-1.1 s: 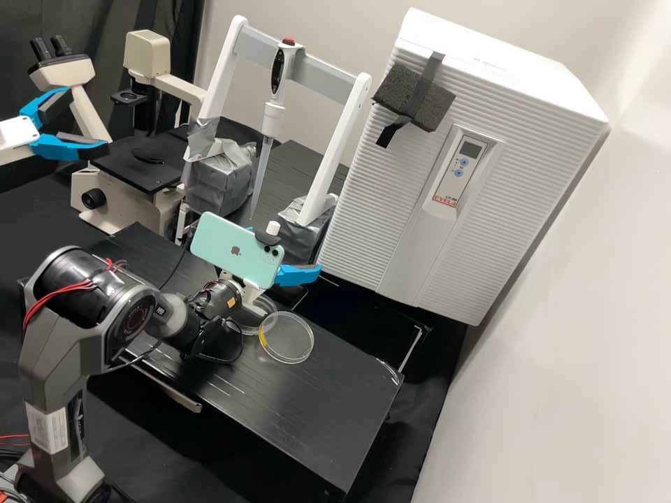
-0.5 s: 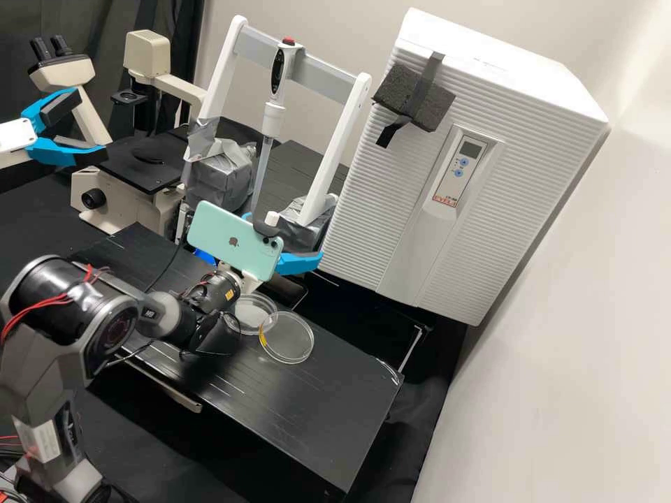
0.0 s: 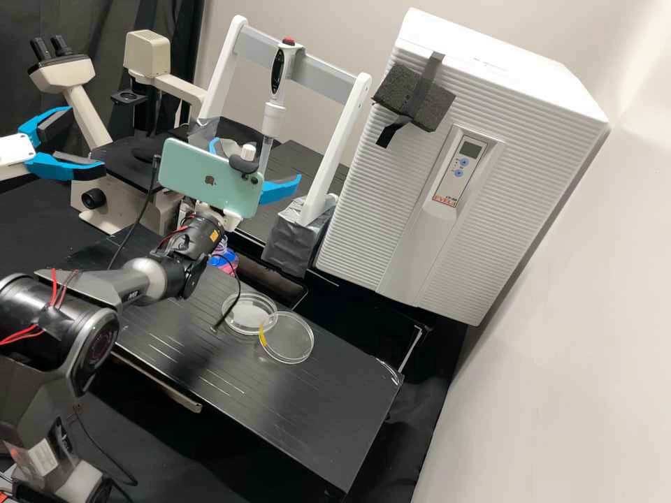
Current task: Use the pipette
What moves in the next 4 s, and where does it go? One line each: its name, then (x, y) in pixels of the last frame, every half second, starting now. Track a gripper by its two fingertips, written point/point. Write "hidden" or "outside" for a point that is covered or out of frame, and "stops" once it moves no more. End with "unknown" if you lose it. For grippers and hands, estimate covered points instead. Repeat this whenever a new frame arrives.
robot's left gripper: (85, 166)/(61, 114) (89, 170)/(63, 120) (92, 174)/(65, 125) stops
robot's right gripper: (298, 180)/(218, 143) (309, 139)/(229, 104) (290, 126)/(262, 116) (295, 121)/(267, 110) (295, 120)/(267, 110) (295, 117)/(268, 106) (290, 115)/(263, 104) (287, 113)/(259, 102) (288, 108)/(260, 95)

